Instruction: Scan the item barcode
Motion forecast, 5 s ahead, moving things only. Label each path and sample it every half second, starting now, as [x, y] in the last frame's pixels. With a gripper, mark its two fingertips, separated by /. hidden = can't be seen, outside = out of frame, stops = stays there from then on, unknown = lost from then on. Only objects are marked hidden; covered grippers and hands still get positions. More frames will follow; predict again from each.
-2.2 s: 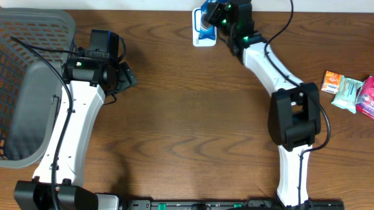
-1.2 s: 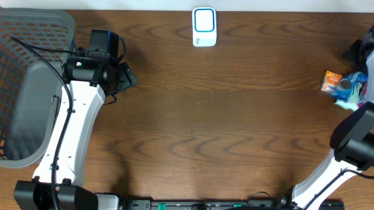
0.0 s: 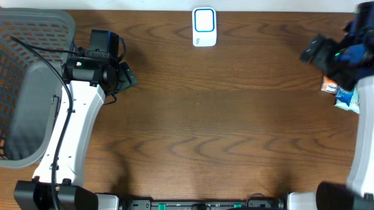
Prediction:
robot's right gripper: [301, 55]/[331, 74] [279, 90]/[319, 99] [274, 96]/[313, 105] [271, 102]/[309, 108] [268, 112]/[304, 111] [262, 121]/[296, 114] [263, 118]/[296, 112] [271, 115]/[303, 113] [271, 118]/[302, 119] stops

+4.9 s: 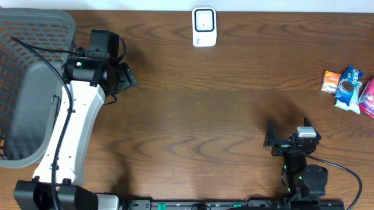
robot's left gripper: [95, 93]/[124, 80] [95, 93]/[124, 80] [95, 93]/[124, 80] [95, 112]/[124, 99] [104, 124]/[134, 118] [110, 131]/[138, 129] [110, 129]/[138, 128] [111, 119]/[139, 121] [107, 119]/[135, 119] [103, 119]/[134, 120] [102, 119]/[132, 120]

